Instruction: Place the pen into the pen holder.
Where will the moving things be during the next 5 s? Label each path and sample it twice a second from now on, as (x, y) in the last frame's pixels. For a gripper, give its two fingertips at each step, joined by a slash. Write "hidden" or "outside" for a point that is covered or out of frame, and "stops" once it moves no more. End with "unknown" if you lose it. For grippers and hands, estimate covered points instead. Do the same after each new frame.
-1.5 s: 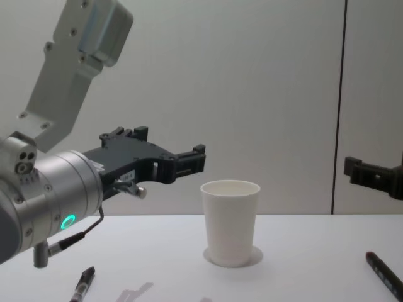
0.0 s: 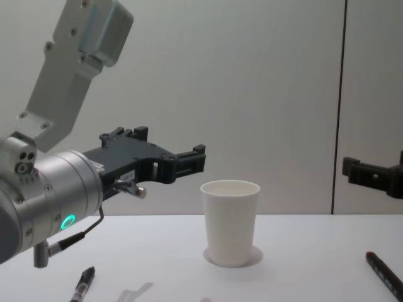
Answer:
right gripper: (346, 169)/(402, 160) (353, 173)/(402, 165) (361, 177)/(402, 170) (368, 181)/(402, 175) (370, 186)/(402, 181) (374, 203)/(402, 198) (375, 221)/(402, 215) (367, 230)/(402, 225) (359, 239)/(402, 234) (353, 248)/(402, 244) (349, 250)/(402, 247)

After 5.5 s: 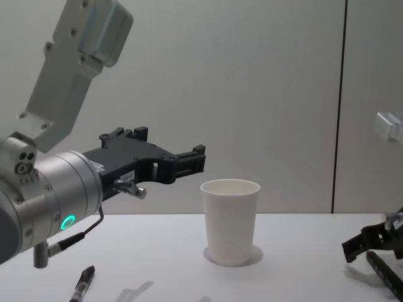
black marker with red ends: (388, 279) (388, 277) (388, 275) (388, 269) (389, 257) (388, 228) (384, 196) (376, 168) (361, 140) (346, 113) (313, 103)
right gripper: (346, 253)/(402, 250) (353, 255)/(392, 253) (360, 257)/(380, 255) (365, 253)/(374, 251) (366, 239)/(375, 237) (366, 208)/(375, 205) (360, 173)/(370, 171) (351, 140)/(361, 137) (338, 108)/(349, 104) (324, 77)/(337, 72) (297, 66)/(311, 61)

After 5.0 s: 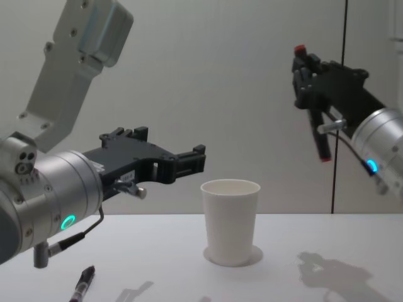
black marker with red ends: (313, 103) (286, 111) (264, 118) (253, 124) (241, 130) (234, 158) (226, 186) (220, 208) stops
right gripper: (297, 66)/(311, 61) (273, 75)/(286, 70) (254, 82)/(268, 78) (242, 88)/(256, 84) (231, 94)/(245, 91) (223, 102)/(247, 97) (214, 110)/(249, 104) (209, 116)/(252, 109) (212, 115)/(260, 108) (227, 114)/(276, 106) (255, 113)/(305, 106)

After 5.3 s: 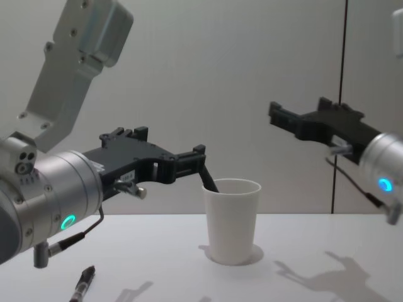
left gripper: (201, 158)/(143, 138) (201, 158)/(143, 138) (201, 158)/(143, 138) (201, 158)/(143, 138) (201, 158)/(143, 138) (195, 158)/(137, 138) (183, 166)/(126, 144) (168, 187)/(114, 161) (152, 208)/(100, 178) (132, 229)/(79, 200) (120, 238)/(64, 216)
right gripper: (273, 113)/(324, 106) (307, 122)/(359, 116) (343, 139)/(396, 133) (374, 155)/(402, 149) (392, 164)/(402, 159) (401, 168)/(402, 163) stops

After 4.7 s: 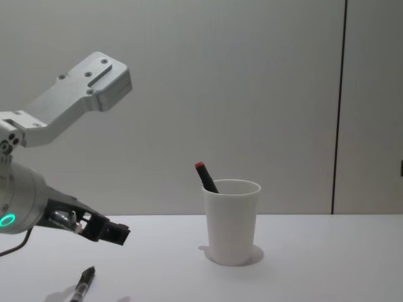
black and clear ballpoint pen: (82, 288) (82, 288) (82, 288) (82, 288) (82, 288) (82, 288) (82, 288) (82, 288) (81, 290) (79, 292) (72, 291)
left gripper: (123, 235)/(69, 208) (118, 240)/(61, 221) (115, 249)/(53, 233) (111, 267)/(47, 251) (106, 284)/(42, 266) (103, 296)/(40, 277) (102, 301)/(38, 284) (97, 301)/(42, 289) (90, 301)/(52, 293) (82, 301)/(63, 297) (72, 299)/(64, 296)

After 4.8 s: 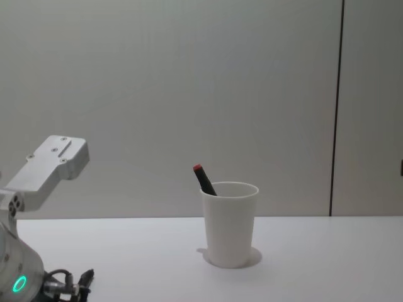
black and clear ballpoint pen: (78, 293) (62, 287) (52, 275) (61, 243) (89, 198) (129, 157) (171, 118) (213, 115) (258, 124) (295, 139) (317, 150)
left gripper: (77, 301)/(69, 299) (64, 295)/(55, 291) (58, 277)/(48, 274) (66, 246)/(56, 242) (87, 209)/(78, 204) (122, 172)/(113, 167) (160, 135)/(151, 131) (200, 134)/(190, 129) (241, 145)/(232, 138) (276, 158)/(268, 151) (298, 169)/(290, 161)

